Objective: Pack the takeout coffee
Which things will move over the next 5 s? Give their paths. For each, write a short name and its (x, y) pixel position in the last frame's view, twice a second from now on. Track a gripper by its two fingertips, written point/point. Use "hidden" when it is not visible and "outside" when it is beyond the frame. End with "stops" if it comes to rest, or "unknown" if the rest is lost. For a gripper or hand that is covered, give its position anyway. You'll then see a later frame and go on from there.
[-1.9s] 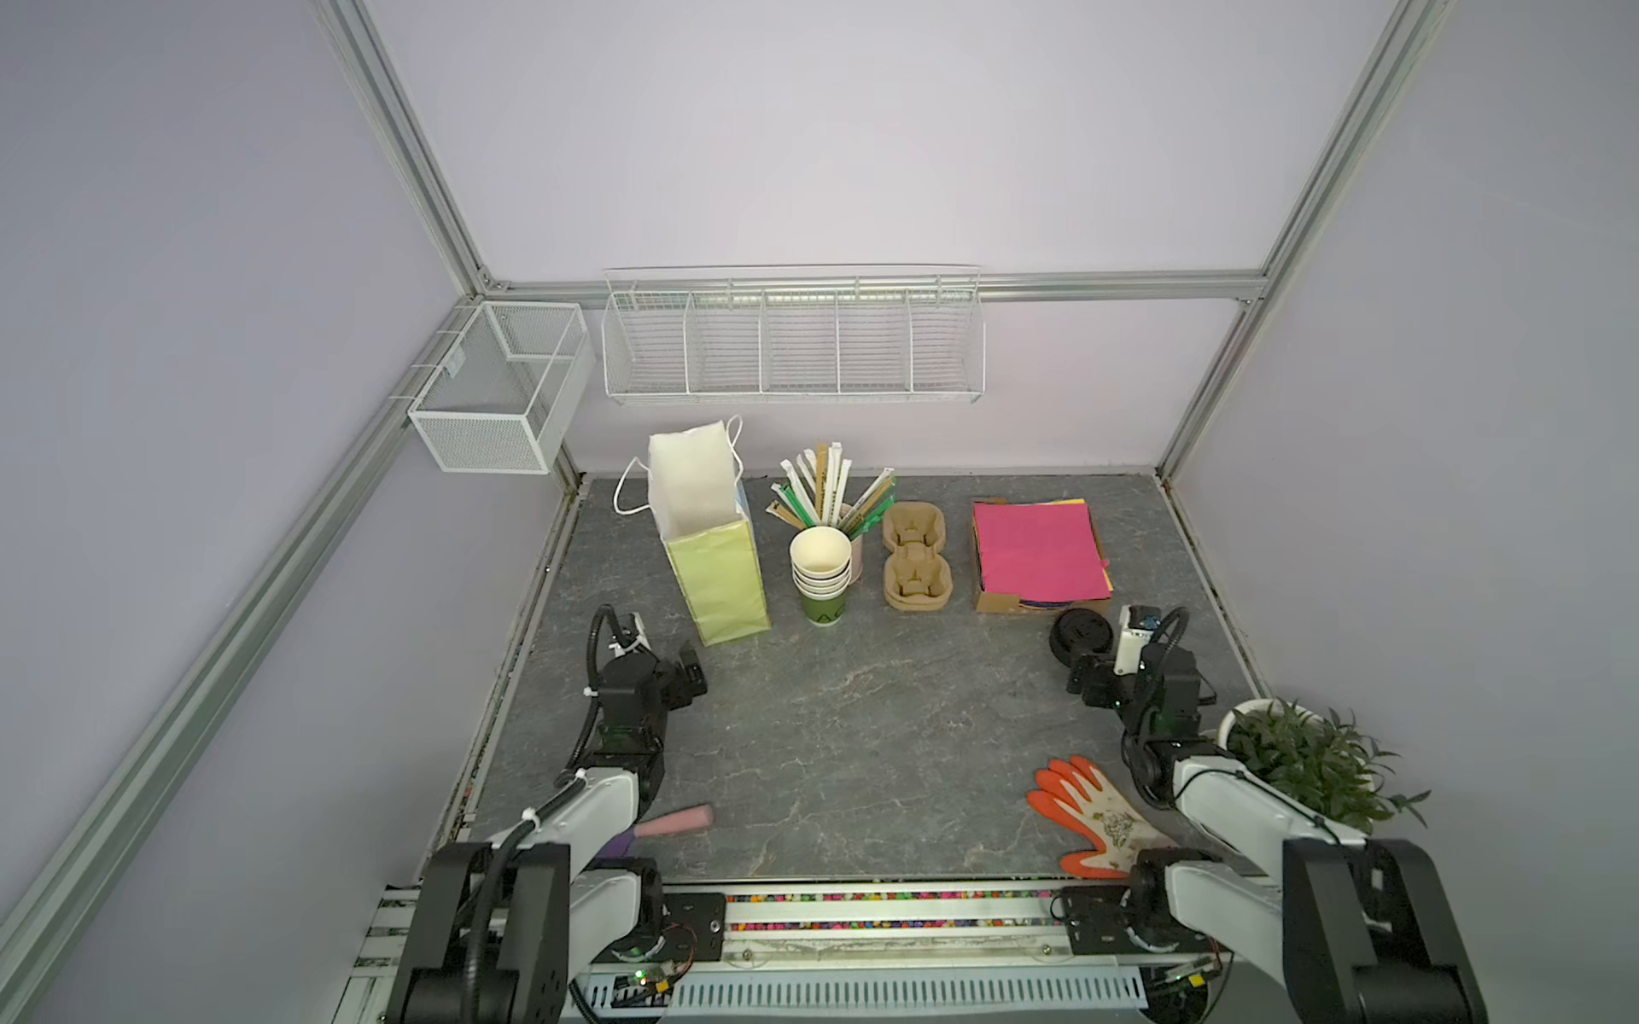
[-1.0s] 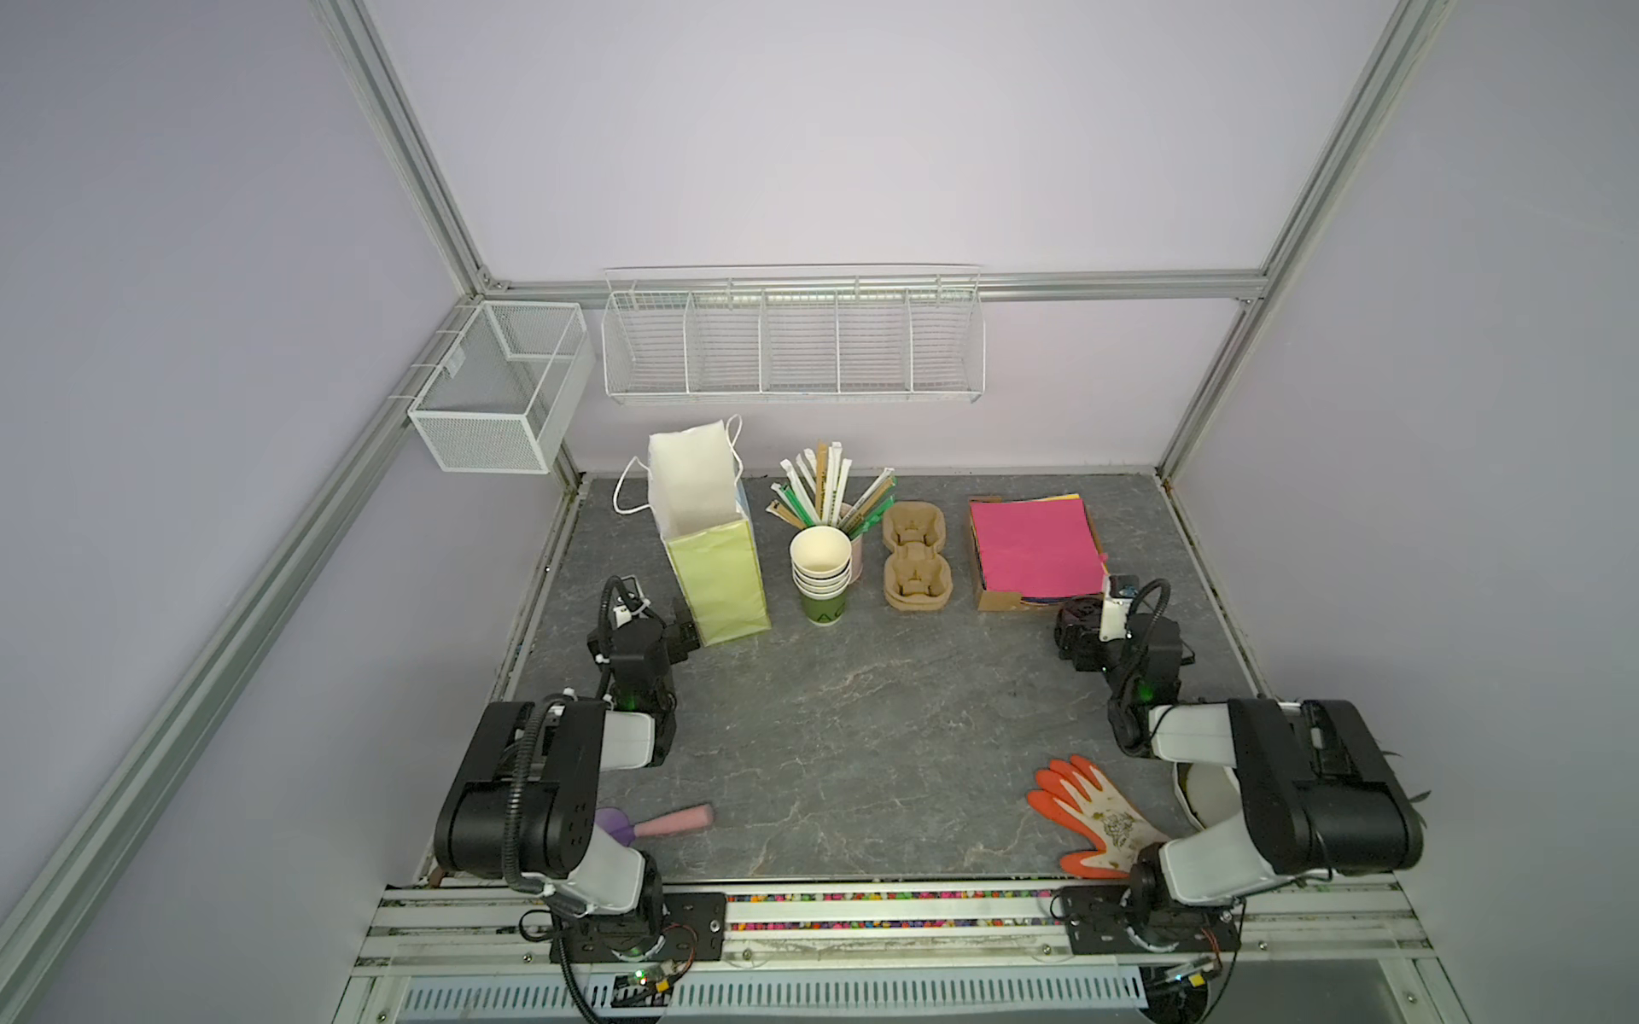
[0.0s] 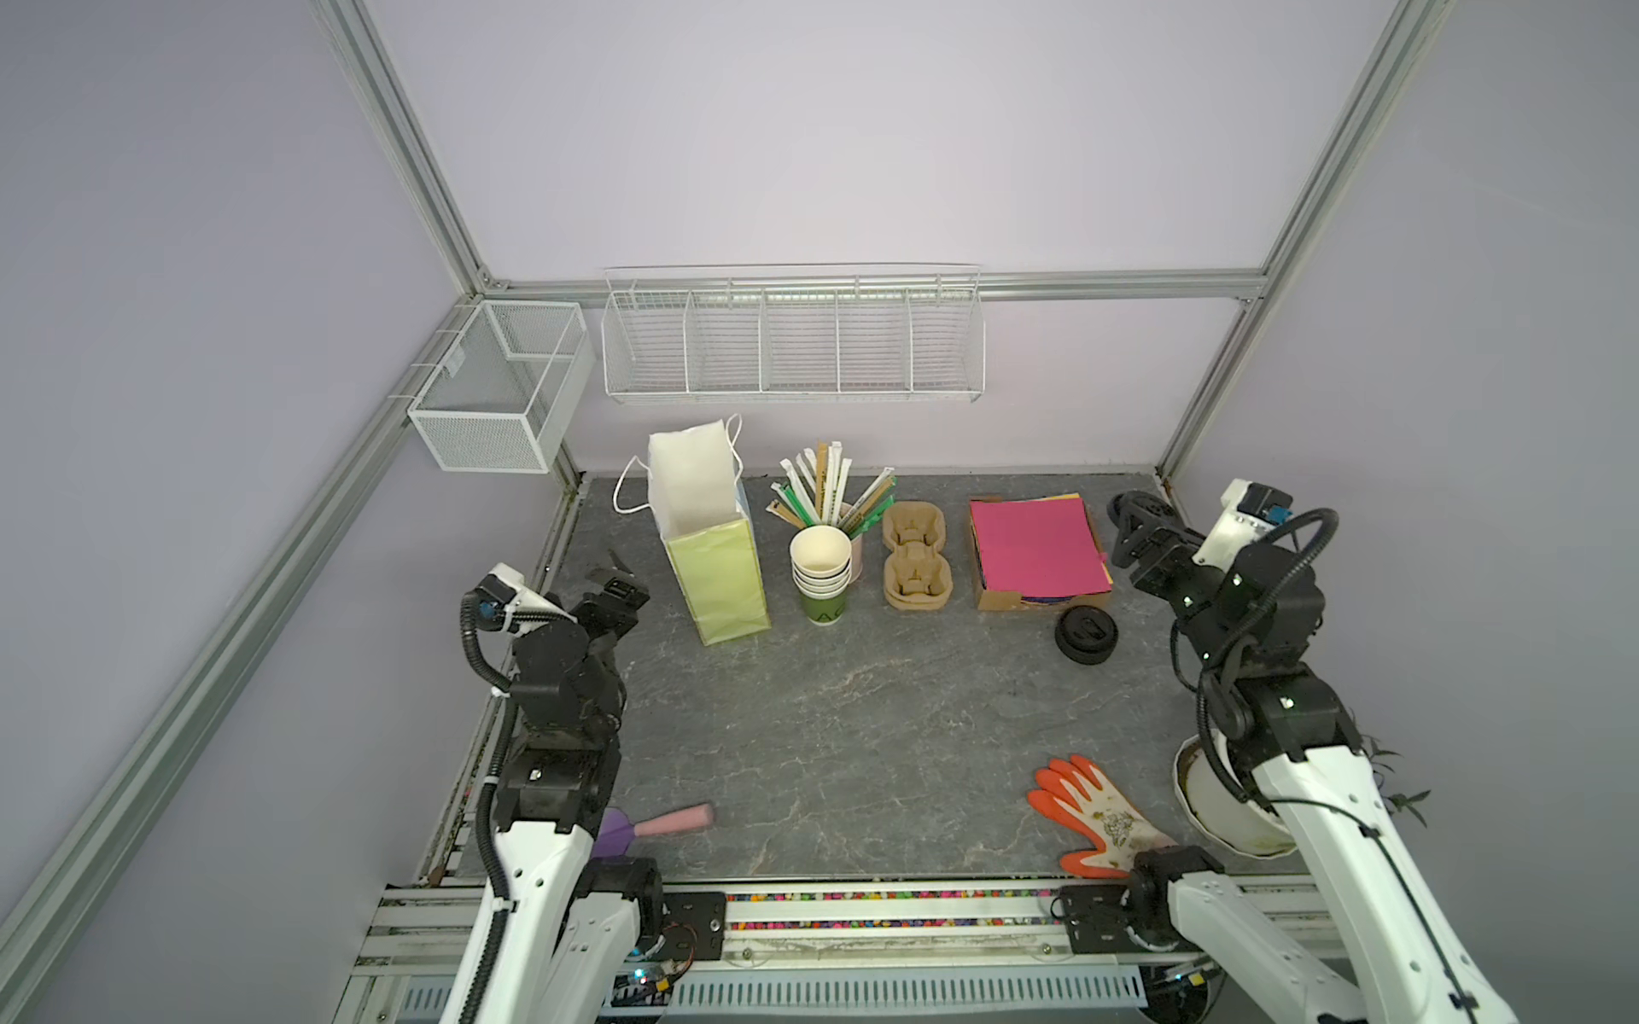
black cup lid: (1086, 632) (1086, 632) (1086, 632) hidden hidden (1053, 719) (1053, 719) (1053, 719) (1053, 719) (1053, 719) (1050, 689)
robot's left gripper: (555, 595)/(607, 546) (596, 597)/(659, 559) (682, 600)/(751, 576) (677, 608)/(746, 583) (669, 625)/(739, 604) (665, 627)/(737, 607) (659, 630)/(733, 612) stops
robot's right gripper: (1121, 509)/(1175, 532) (1056, 579)/(1112, 597) (1038, 600)/(1097, 611) (1058, 611)/(1119, 623) (1065, 637)/(1125, 652) (1049, 674)/(1108, 692) (1028, 716)/(1089, 730) (1023, 714)/(1088, 727) (1027, 715)/(1082, 726) (1031, 715)/(1078, 724) (1029, 679)/(1075, 689)

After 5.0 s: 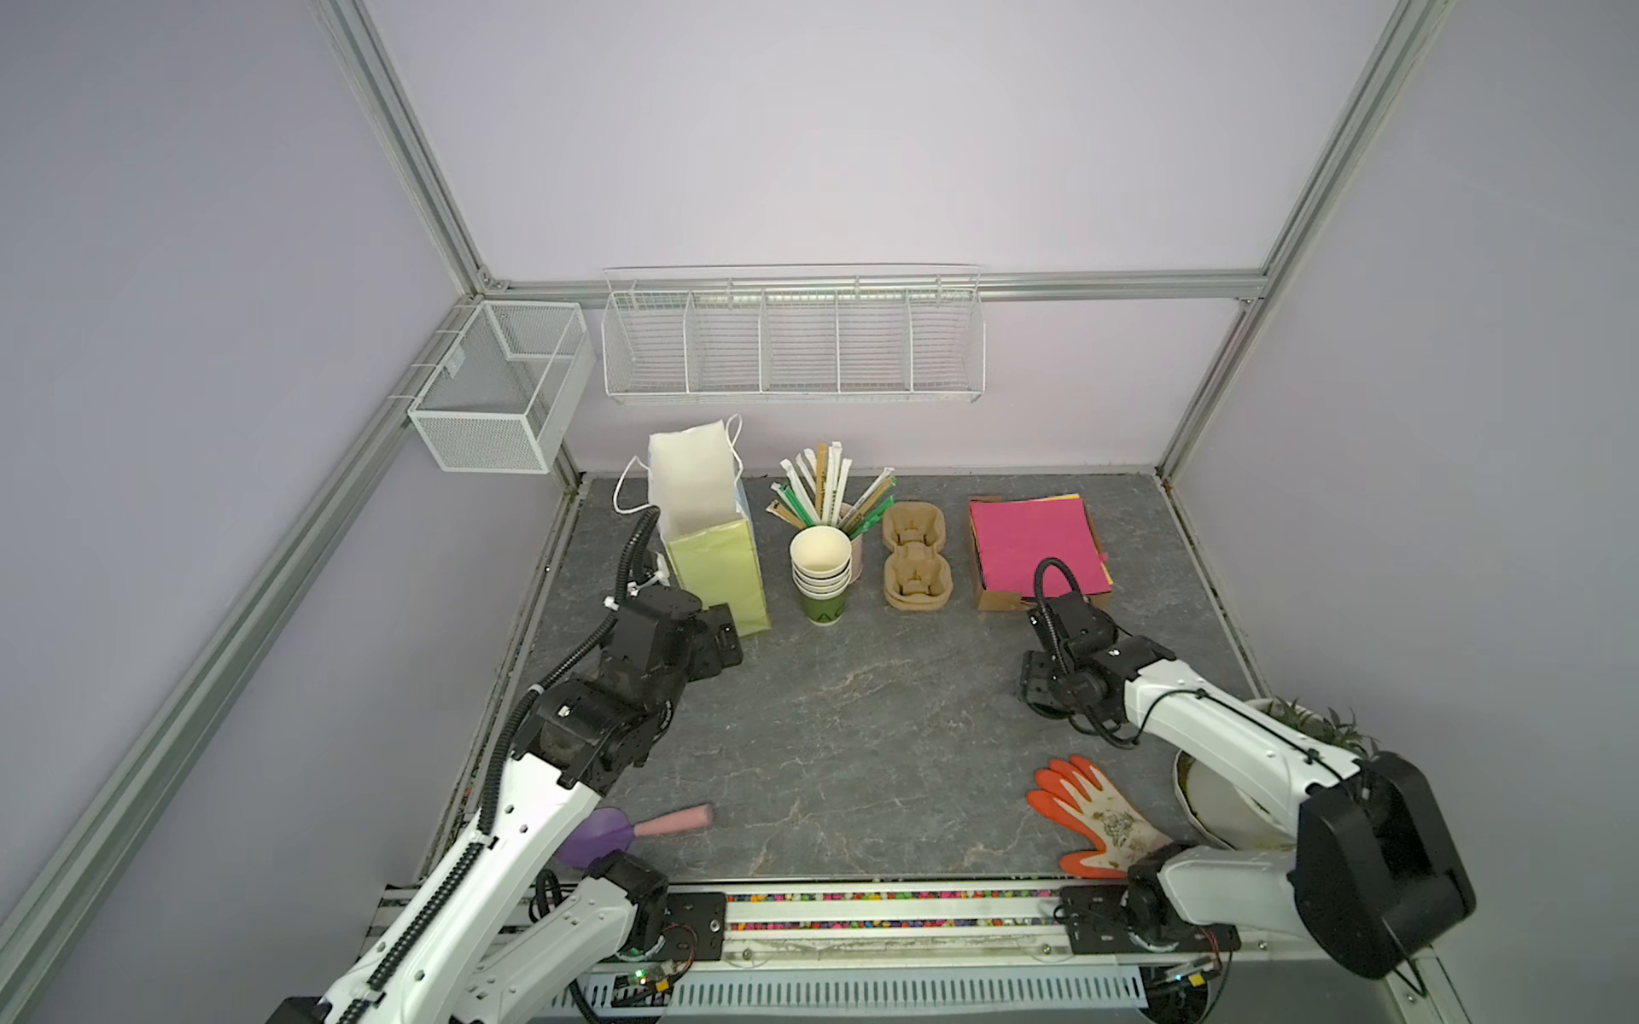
black cup lid: (1050, 689) (1032, 650) (1030, 648) (1033, 632) (1035, 635) stops
dark paper cup: (819, 561) (819, 561) (819, 561) (821, 561) (824, 561) (827, 561) (830, 563) (830, 563) (832, 556) (827, 515) (846, 532)
robot's left gripper: (648, 632)/(724, 614) (670, 637)/(743, 620) (720, 604)/(785, 585) (752, 589)/(804, 573) (774, 570)/(812, 558) (784, 573)/(814, 563) (800, 561)/(814, 557) (802, 563)/(804, 563) (801, 549)/(803, 548) (793, 506)/(795, 505) (808, 530)/(811, 529)
robot's right gripper: (1029, 680)/(1075, 689) (1011, 644)/(1055, 650) (1010, 646)/(1053, 652) (1013, 621)/(1057, 630) (1015, 630)/(1059, 638) stops

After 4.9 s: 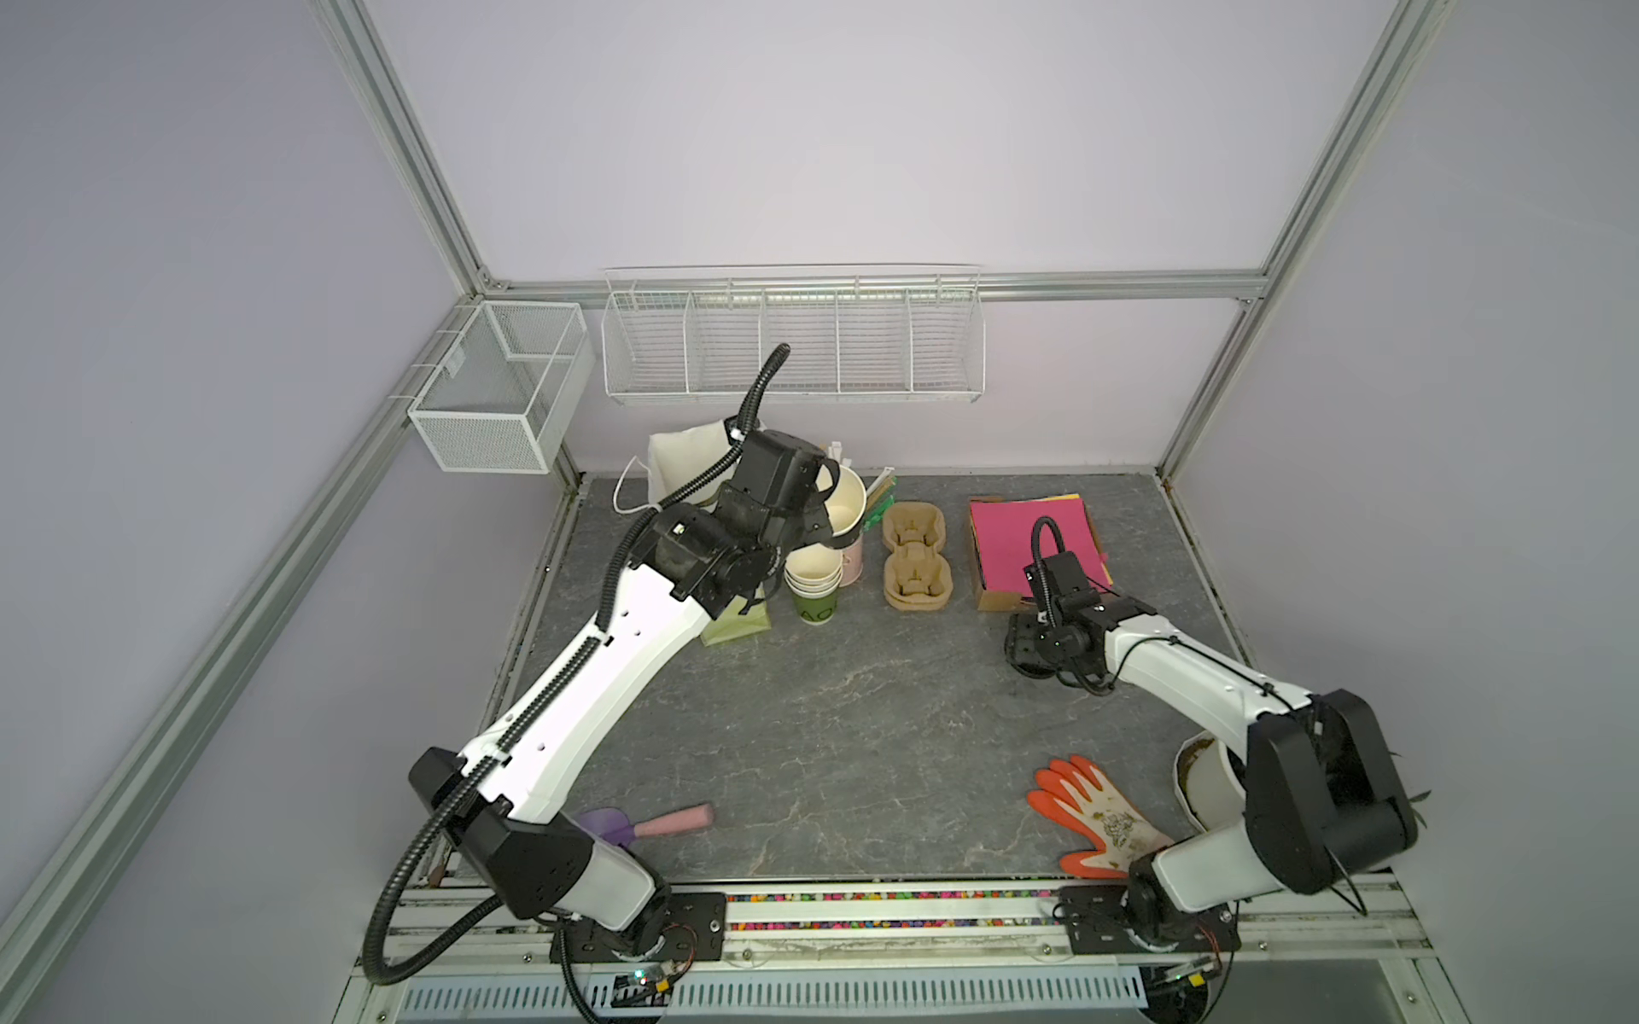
black cup lid: (1032, 648) (1050, 637) (1053, 640) (1055, 643) (1053, 645) (1053, 645) (1007, 648) (951, 673) (934, 685) stops
dark paper cup: (835, 507) (891, 635) (914, 668) (932, 694) stops
robot's left gripper: (797, 509)/(800, 508) (854, 625)/(857, 625) (893, 672)/(895, 672) (901, 680)/(903, 680) (898, 680)/(905, 681) (879, 639)/(924, 641) (688, 596)/(769, 589) (629, 639)/(712, 627) stops
robot's right gripper: (1013, 643)/(1057, 650) (1032, 632)/(1078, 639) (1038, 638)/(1085, 645) (1037, 640)/(1084, 647) (1035, 642)/(1082, 649) (1035, 645)/(1082, 651) (1004, 645)/(1050, 645) (935, 681)/(980, 665) (915, 690)/(960, 669) stops

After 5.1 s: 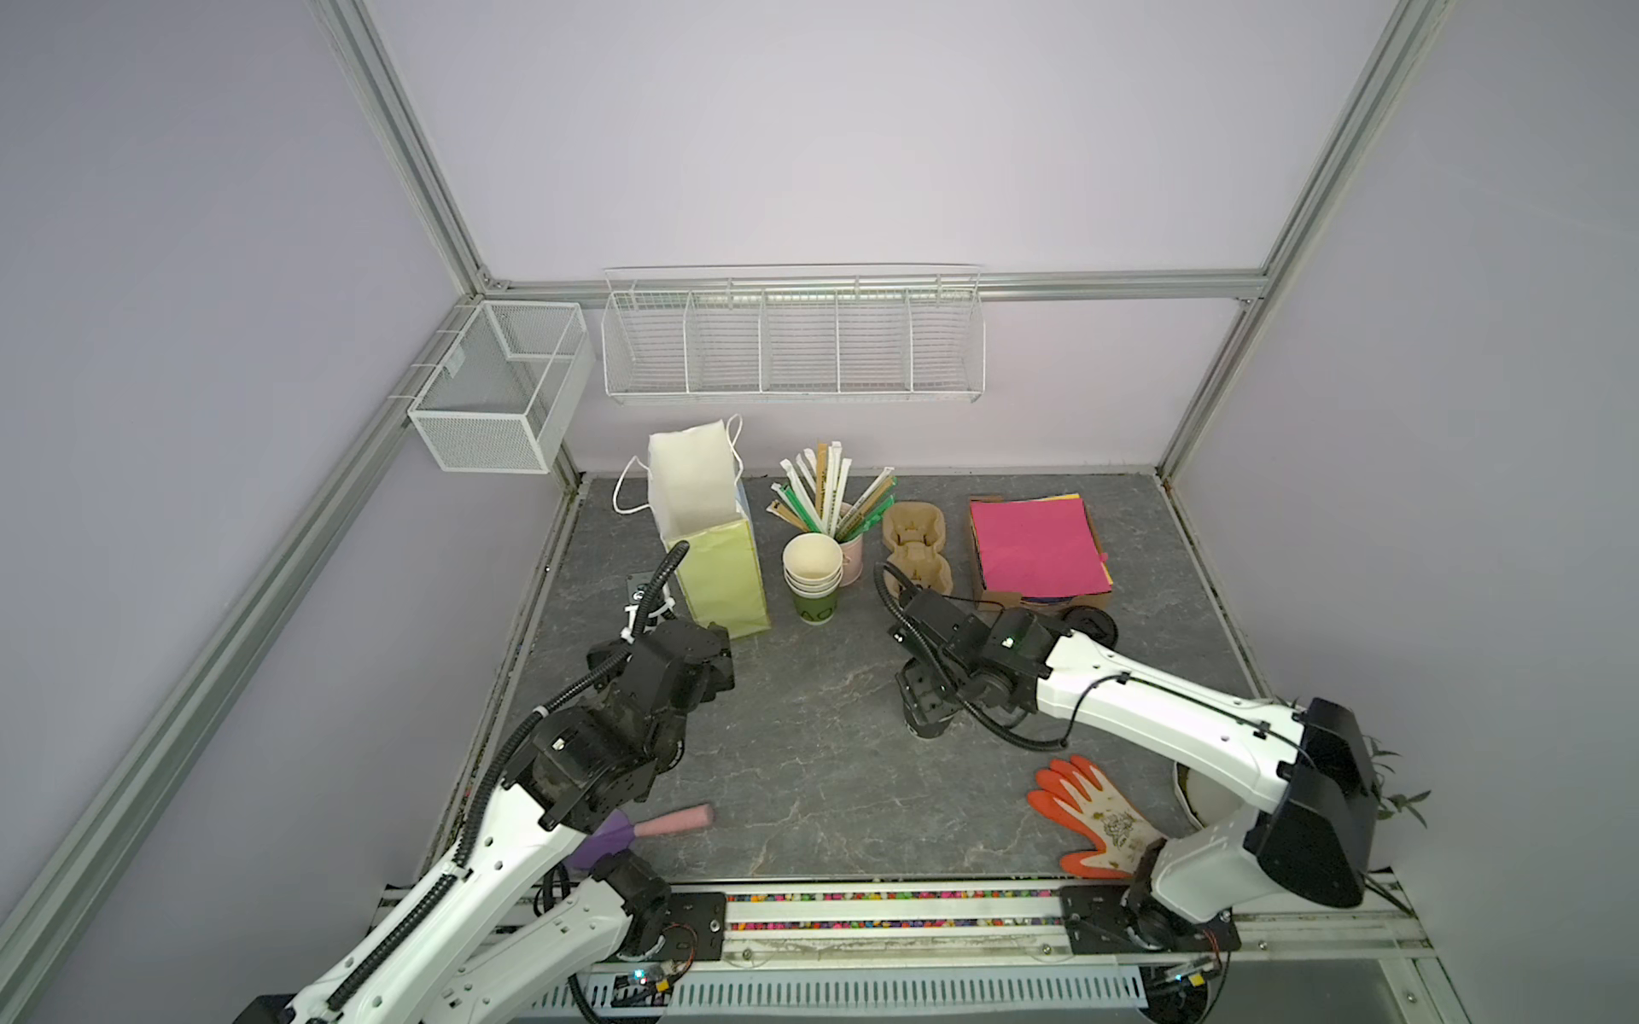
robot's left gripper: (629, 641)/(711, 629) (630, 641)/(712, 630) (631, 641)/(713, 631) (631, 641)/(713, 631) (634, 641)/(716, 631) (639, 642)/(720, 634) (643, 643)/(724, 635) (650, 645)/(730, 639) (703, 648)/(778, 649) (798, 665)/(859, 648) (837, 684)/(895, 666)

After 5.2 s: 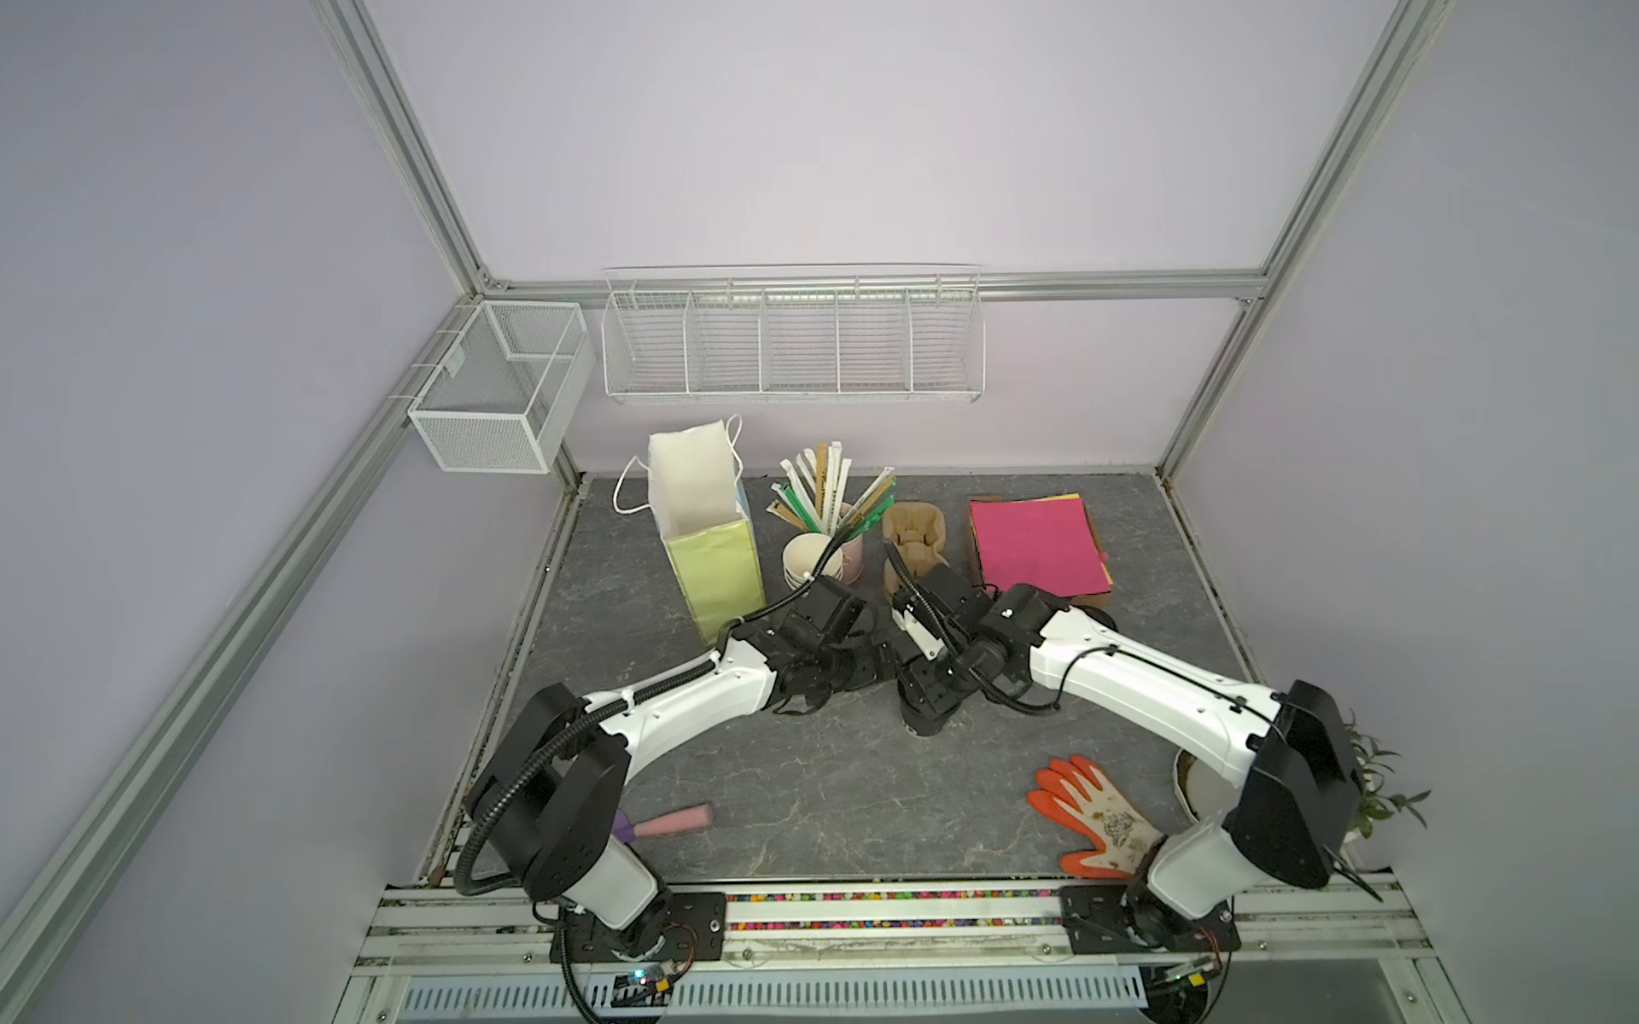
robot's left gripper: (844, 682)/(900, 663) (852, 678)/(906, 659) (857, 682)/(904, 665) (868, 680)/(906, 665) (863, 683)/(900, 670) (853, 700)/(894, 685) (860, 687)/(900, 671) (862, 693)/(899, 679) (866, 691)/(899, 678) (863, 689)/(897, 677) (819, 681)/(862, 670)

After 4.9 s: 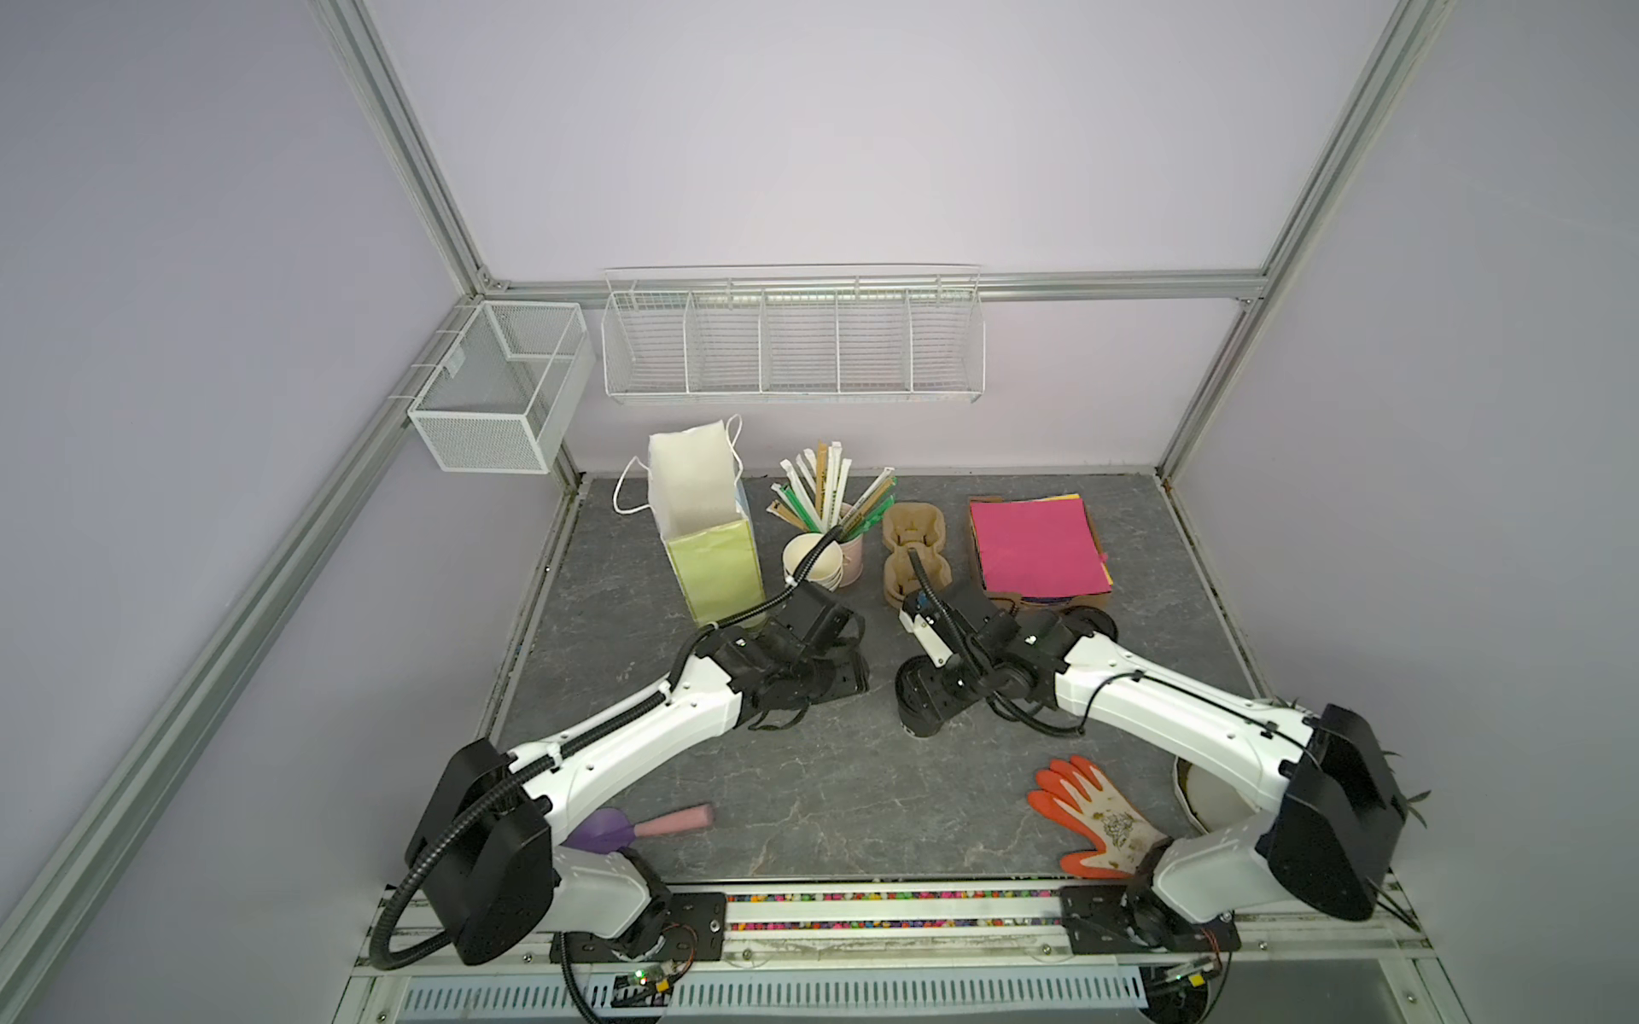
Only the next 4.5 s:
black cup lid: (927, 686) (927, 686) (948, 685) (1027, 671) (1086, 663) (1096, 655) (1096, 655) (1099, 655) (1099, 655) hidden
dark paper cup: (925, 696) (925, 696) (945, 698) (1022, 689) (1081, 678) stops
robot's left gripper: (823, 683)/(866, 671) (788, 701)/(833, 691) (720, 655)/(771, 643) (675, 646)/(733, 638) (658, 650)/(719, 644) (658, 650)/(719, 644) (658, 650)/(721, 644) (658, 650)/(721, 644) (649, 651)/(714, 643) (614, 648)/(682, 634)
robot's right gripper: (908, 705)/(947, 682) (908, 704)/(947, 683) (927, 702)/(968, 684) (1008, 678)/(1054, 673) (1067, 662)/(1115, 670) (1079, 648)/(1128, 662) (1076, 650)/(1131, 666) (1081, 612)/(1142, 630) (967, 596)/(1021, 599) (905, 563)/(949, 566)

